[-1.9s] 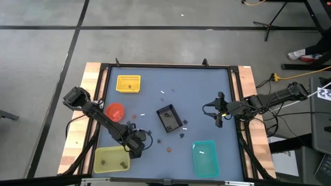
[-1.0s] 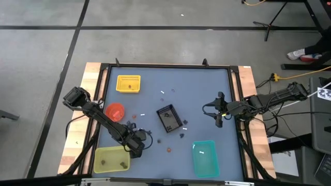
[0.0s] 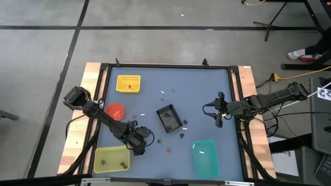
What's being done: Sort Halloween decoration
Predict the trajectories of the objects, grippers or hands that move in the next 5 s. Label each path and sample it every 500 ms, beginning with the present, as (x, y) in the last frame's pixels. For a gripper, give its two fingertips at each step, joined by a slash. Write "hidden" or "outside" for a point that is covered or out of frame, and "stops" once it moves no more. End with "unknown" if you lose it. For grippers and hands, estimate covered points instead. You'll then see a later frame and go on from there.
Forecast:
robot's left gripper: (142, 136)/(143, 141) (144, 131)/(146, 138) (143, 130)/(145, 137) (143, 131)/(145, 136) (143, 132)/(144, 135) (143, 132)/(144, 135) (143, 132)/(144, 134) (143, 133)/(144, 133) (145, 129)/(147, 132) (149, 121)/(152, 127) (150, 119)/(154, 125)

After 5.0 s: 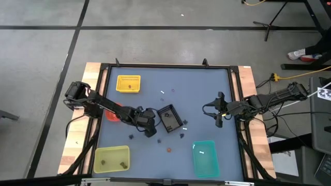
robot's left gripper: (150, 119)/(154, 125) (150, 121)/(153, 127) (150, 122)/(152, 126) (150, 123)/(151, 125) (150, 123)/(151, 126) (143, 117)/(144, 119) (118, 109)/(120, 112) (116, 108)/(118, 112) (121, 109)/(125, 115) (147, 118)/(148, 125) (149, 127)/(148, 134)

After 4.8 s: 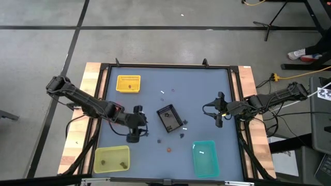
robot's left gripper: (148, 124)/(147, 131) (149, 131)/(147, 138) (148, 132)/(146, 138) (148, 131)/(147, 137) (148, 131)/(146, 136) (147, 133)/(147, 135) (147, 134)/(147, 135) (151, 134)/(151, 134) (165, 124)/(165, 124) (167, 117)/(167, 117) (167, 113)/(167, 116)

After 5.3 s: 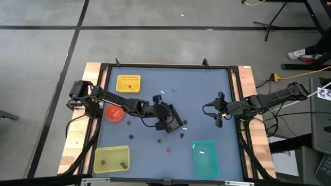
robot's left gripper: (169, 108)/(170, 114) (175, 89)/(178, 95) (170, 85)/(172, 91) (163, 92)/(164, 98) (162, 96)/(162, 102) (163, 94)/(164, 100) (163, 97)/(164, 103) (163, 98)/(163, 101) stops

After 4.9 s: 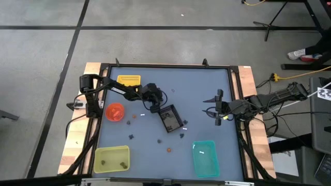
robot's left gripper: (163, 99)/(163, 99) (162, 95)/(162, 95) (149, 85)/(149, 85) (140, 79)/(140, 79) (137, 76)/(140, 79) (155, 73)/(158, 77) (167, 79)/(169, 83) (163, 84)/(164, 89) (164, 90)/(164, 95) stops

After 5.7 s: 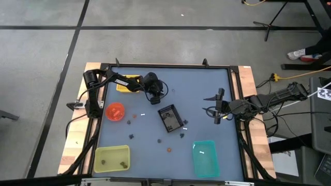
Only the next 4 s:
small white bone: (162, 92) (162, 92) hidden hidden hidden hidden hidden hidden (205, 146)
robot's left gripper: (162, 93)/(163, 95) (163, 94)/(163, 95) (163, 94)/(163, 94) (167, 90)/(167, 90) (172, 88)/(172, 88) (180, 98)/(180, 98) (183, 123)/(183, 123) (194, 138)/(194, 138) (205, 146)/(205, 146)

